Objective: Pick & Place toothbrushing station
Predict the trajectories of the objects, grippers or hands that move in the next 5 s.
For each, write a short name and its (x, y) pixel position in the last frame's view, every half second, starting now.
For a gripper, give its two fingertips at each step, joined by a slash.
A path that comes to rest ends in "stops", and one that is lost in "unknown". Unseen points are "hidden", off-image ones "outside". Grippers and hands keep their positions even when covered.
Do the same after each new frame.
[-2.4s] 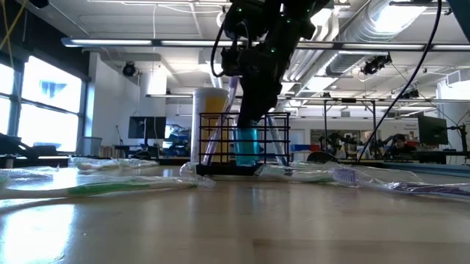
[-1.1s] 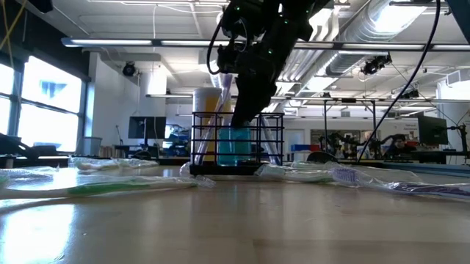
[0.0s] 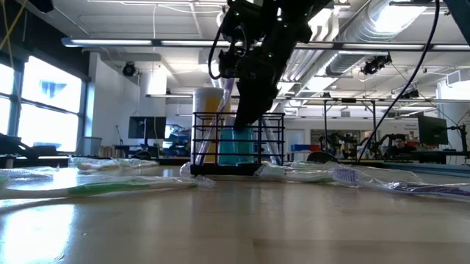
robot's left gripper: (46, 9)/outside (46, 8)/outside (46, 8)/outside (46, 8)/outside (50, 10)/outside (51, 7)/outside (51, 5)/outside outside outside outside outside
robot's right gripper: (238, 132)/(239, 134) (239, 133)/(241, 135) (240, 134)/(242, 136) (240, 132)/(242, 134) (242, 119)/(245, 122) (242, 115)/(245, 119) (240, 94)/(243, 98) outside/(265, 11) outside/(374, 14) (409, 47)/(407, 58) (468, 96)/(464, 103)

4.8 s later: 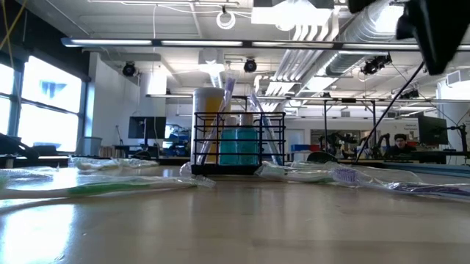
wrapped purple toothbrush: (408, 186) (408, 186) (408, 186) (408, 186) (408, 186) (408, 186) (408, 186) (409, 186) (410, 186) (414, 185) (421, 182)
robot's right gripper: (445, 71)/(440, 79) (420, 120)/(422, 130) (374, 119)/(382, 128) (365, 119)/(373, 128) (365, 129)/(375, 137) (366, 141)/(377, 149) (375, 158)/(388, 166) (380, 173)/(404, 181) (405, 218)/(423, 216) (420, 216)/(421, 215) (423, 201)/(423, 201)

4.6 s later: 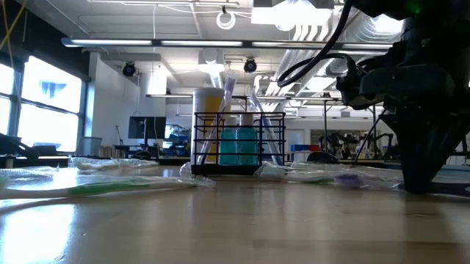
wrapped purple toothbrush: (415, 185) (424, 181) (384, 91) hidden hidden hidden hidden hidden hidden hidden hidden
robot's right gripper: (422, 215)/(424, 214) (423, 192)/(423, 192) (345, 92)/(346, 92) (308, 13)/(308, 14) outside outside outside outside outside outside outside

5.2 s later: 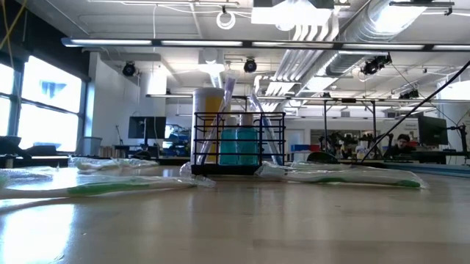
wrapped purple toothbrush: hidden hidden hidden (208, 28) (210, 64) (210, 86) (209, 106) (209, 115) stops
robot's left gripper: outside outside outside (218, 12)/(218, 12) (218, 51)/(218, 51) (217, 71)/(217, 71) (217, 93)/(217, 93) (217, 99)/(217, 98) (216, 99)/(217, 98) (214, 100)/(217, 96) (212, 81)/(215, 76)

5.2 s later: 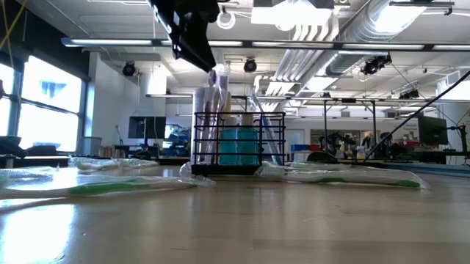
wrapped green and white toothbrush: (98, 165) (98, 165) (98, 165) (98, 165) (98, 165) (98, 165) (98, 165) (98, 165) (97, 166) (94, 166) (91, 122)
robot's left gripper: (210, 71)/(212, 66) (190, 54)/(192, 48) (131, 43)/(124, 34) (76, 29)/(66, 17) (42, 76)/(39, 62) (61, 103)/(67, 97) (89, 117)/(103, 116) (79, 143)/(93, 146) (74, 167)/(83, 169) (62, 175)/(63, 175) (76, 122)/(77, 122)
robot's right gripper: outside outside outside/(313, 2) (321, 10)/(318, 36) (320, 3)/(316, 31) outside/(315, 29) (317, 9)/(312, 38) (324, 11)/(318, 41) (327, 13)/(320, 43) stops

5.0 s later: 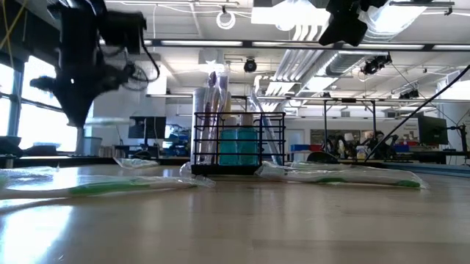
robot's left gripper: (76, 122)/(77, 122) (131, 11)/(131, 10) outside outside outside outside outside outside outside outside outside
robot's right gripper: (326, 14)/(321, 44) (318, 17)/(313, 44) (320, 15)/(316, 44) outside/(298, 30) outside/(284, 7) outside outside outside outside outside outside

